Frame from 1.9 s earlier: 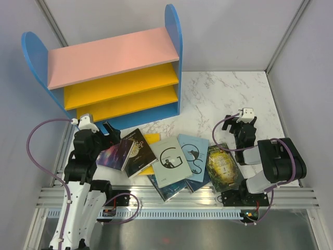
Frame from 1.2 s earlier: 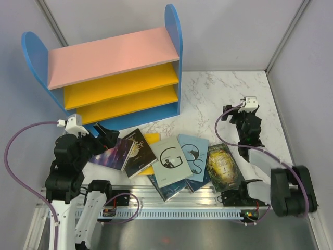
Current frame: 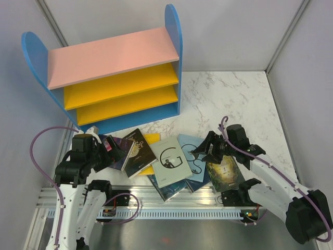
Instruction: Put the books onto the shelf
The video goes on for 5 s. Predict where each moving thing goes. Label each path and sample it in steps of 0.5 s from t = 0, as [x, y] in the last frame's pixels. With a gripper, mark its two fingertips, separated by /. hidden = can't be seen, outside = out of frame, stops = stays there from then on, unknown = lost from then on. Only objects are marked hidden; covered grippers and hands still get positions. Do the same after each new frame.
pale green book with letter G: [171, 161] [171, 161] [168, 160] [180, 147] [177, 136] [167, 129] [160, 120] [161, 111] stops
light blue book: [190, 157] [190, 157] [190, 157] [190, 157] [190, 157] [190, 157] [190, 157] [190, 157] [190, 157] [190, 163] [191, 167]
robot's left gripper: [110, 163]/[126, 154] [111, 165]/[126, 156] [116, 165]/[130, 157] [120, 160]/[133, 153] [120, 159]/[133, 153] [119, 160]/[132, 153] [118, 160]/[132, 153] [116, 162]/[130, 155] [116, 162]/[130, 156] [116, 163]/[130, 157] [116, 165]/[129, 159]
robot's right gripper: [193, 152]/[201, 159] [180, 164]/[187, 169] [179, 167]/[179, 167] [190, 154]/[191, 154] [187, 140]/[188, 141] [175, 133]/[176, 134] [169, 122]/[170, 123] [171, 114]/[173, 118] [176, 115]/[181, 124] [183, 133]/[185, 135] [169, 144]/[169, 144]

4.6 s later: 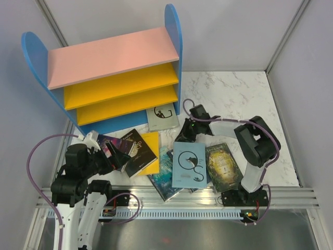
pale green book with letter G: [162, 112] [160, 110] [158, 107] [157, 105] [155, 103] stops
light blue book: [189, 165] [192, 168] [194, 170] [196, 172] [196, 172] [196, 172] [196, 172] [194, 172] [191, 172] [188, 170] [187, 167]
robot's left gripper: [116, 163]/[130, 157] [116, 165]/[129, 159] [115, 168]/[129, 161] [114, 168]/[129, 162] [115, 166]/[130, 160] [125, 163]/[137, 158] [133, 166]/[148, 160] [166, 174]/[182, 172] [181, 181]/[195, 177] [180, 179]/[189, 176] [184, 180]/[188, 179]
robot's right gripper: [176, 141]/[176, 141] [166, 142]/[166, 142] [164, 129]/[164, 129] [165, 121]/[165, 121] [167, 127]/[167, 127] [191, 120]/[202, 132] [203, 143]/[218, 152] [201, 159]/[214, 168] [195, 162]/[204, 171] [195, 162]/[202, 172] [191, 164]/[197, 173]

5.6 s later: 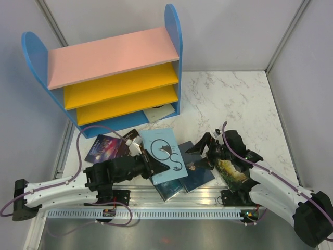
light blue book: [164, 156] [160, 152] [157, 149] [158, 145] [159, 139] [157, 126] [155, 113] [155, 106] [155, 101] [155, 103] [156, 104]
robot's left gripper: [168, 167]/[169, 167] [162, 161]/[162, 160] [165, 158]/[165, 157] [166, 152]/[166, 151] [151, 164]/[158, 153] [134, 170]/[145, 160] [128, 172]/[140, 163] [125, 173]/[136, 164] stops
robot's right gripper: [186, 153]/[193, 164] [179, 145]/[184, 157] [171, 153]/[176, 162] [169, 149]/[169, 149] [174, 143]/[174, 144] [174, 137]/[174, 138] [166, 119]/[166, 120] [165, 111]/[165, 112] [163, 105]/[163, 107] [166, 107]/[167, 115] [169, 116]/[169, 116]

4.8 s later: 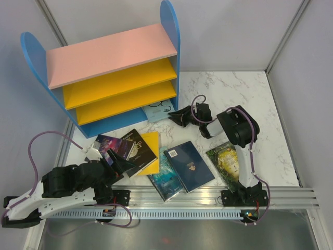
robot's left gripper: [124, 175]/[134, 164] [124, 175]/[135, 165] [124, 175]/[135, 165] [124, 175]/[135, 165] [124, 174]/[134, 163] [122, 174]/[131, 164] [120, 175]/[130, 165] [135, 166]/[153, 162] [159, 172]/[175, 170] [174, 173]/[189, 169] [184, 170]/[187, 169]
robot's right gripper: [169, 114]/[169, 117] [169, 114]/[169, 114] [168, 108]/[168, 108] [169, 123]/[170, 124] [169, 122]/[169, 122] [164, 121]/[164, 121] [161, 117]/[161, 117] [179, 123]/[185, 130] [192, 149]/[202, 156] [195, 158]/[204, 163] [192, 169]/[198, 174]

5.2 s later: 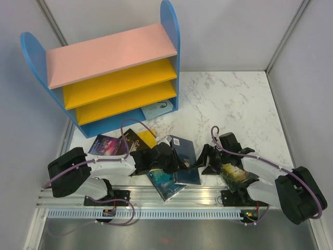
navy book with gold crest: [185, 160] [167, 146] [162, 138] [156, 132] [153, 130] [152, 133] [153, 129] [153, 118] [154, 107] [154, 103] [153, 100]
robot's left gripper: [184, 169]/[187, 168] [169, 155]/[172, 154] [164, 142]/[165, 140] [162, 139]/[163, 137] [158, 136]/[159, 134] [156, 144]/[158, 139] [142, 157]/[146, 147] [133, 163]/[137, 154] [126, 168]/[131, 159] [118, 176]/[122, 167] [116, 177]/[121, 168]
robot's right gripper: [193, 167]/[201, 173] [186, 144]/[195, 153] [181, 137]/[186, 149] [175, 134]/[175, 145] [172, 134]/[172, 137] [171, 136]/[172, 138] [173, 136]/[174, 138] [172, 122]/[173, 125] [168, 110]/[169, 112] [166, 104]/[166, 106] [164, 103]/[165, 108]

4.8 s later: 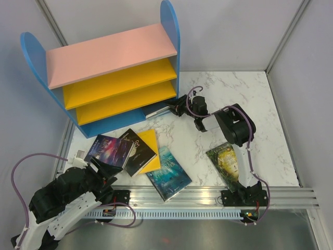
robot's left gripper: [116, 177]/[122, 168] [116, 176]/[121, 167] [115, 175]/[121, 166] [116, 175]/[120, 167] [116, 175]/[120, 167] [116, 175]/[120, 167] [116, 175]/[121, 167] [116, 175]/[121, 166] [115, 174]/[121, 165] [115, 174]/[121, 165] [117, 175]/[128, 162]
robot's right gripper: [165, 103]/[166, 105] [165, 103]/[167, 111] [170, 109]/[172, 117] [170, 111]/[171, 116] [166, 109]/[167, 112] [165, 105]/[165, 106] [168, 123]/[168, 123] [163, 121]/[163, 121] [158, 117]/[158, 117] [156, 115]/[156, 115] [169, 123]/[170, 126]

